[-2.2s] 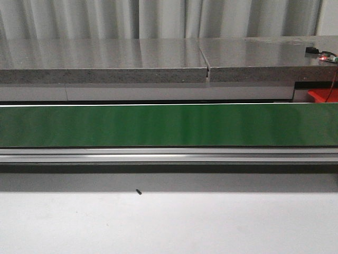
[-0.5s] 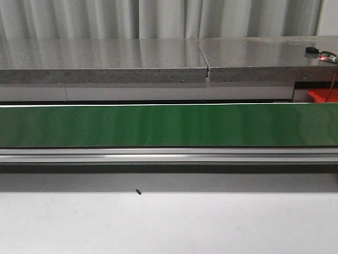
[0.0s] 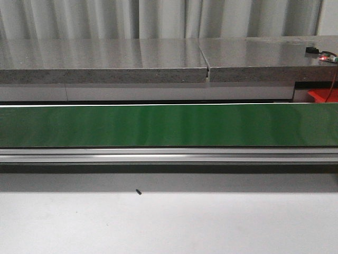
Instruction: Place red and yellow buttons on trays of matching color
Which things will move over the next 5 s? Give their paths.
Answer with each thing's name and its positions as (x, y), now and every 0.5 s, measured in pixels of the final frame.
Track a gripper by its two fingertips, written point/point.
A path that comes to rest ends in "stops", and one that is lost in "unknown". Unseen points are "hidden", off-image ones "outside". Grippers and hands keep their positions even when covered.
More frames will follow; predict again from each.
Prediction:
red mushroom push button: hidden hidden hidden hidden hidden hidden hidden (8, 107) (20, 107) (33, 107) (46, 107)

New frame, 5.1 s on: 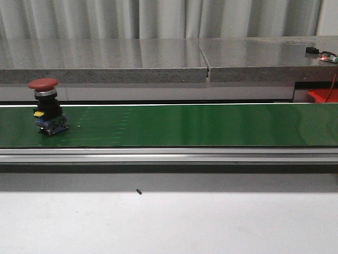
red mushroom push button: (49, 107) (63, 107) (78, 106) (92, 106) (106, 106) (120, 106) (134, 106) (149, 106) (164, 106) (180, 106) (195, 105)

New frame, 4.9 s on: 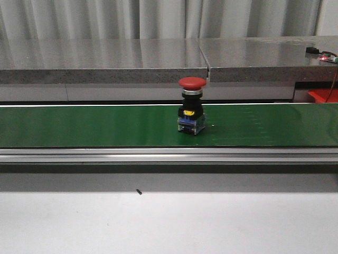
red mushroom push button: (192, 105) (206, 105) (220, 105) (234, 105) (250, 105) (266, 105) (283, 105) (300, 105) (307, 105) hidden hidden
red mushroom push button: hidden hidden hidden hidden (3, 108) (10, 104) (22, 104) (38, 103) (53, 103) (67, 103) (81, 103)
robot's right gripper: outside outside outside outside outside outside (302, 66)/outside (291, 84)/(325, 87) (294, 77)/(313, 79) outside outside

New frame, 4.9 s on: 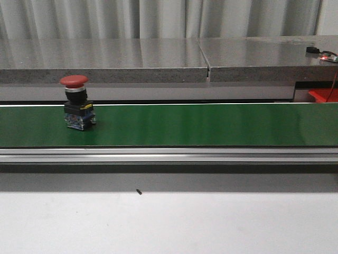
red mushroom push button: (78, 103) (92, 103) (106, 103) (121, 102) (136, 102) (152, 102) (168, 102) (189, 97) (226, 73) hidden hidden
robot's right gripper: outside outside outside outside (301, 24)/(331, 26) (214, 70)/(240, 66) (176, 89)/(202, 83) (169, 92)/(189, 87) (191, 74)/(206, 71) (331, 30)/outside outside

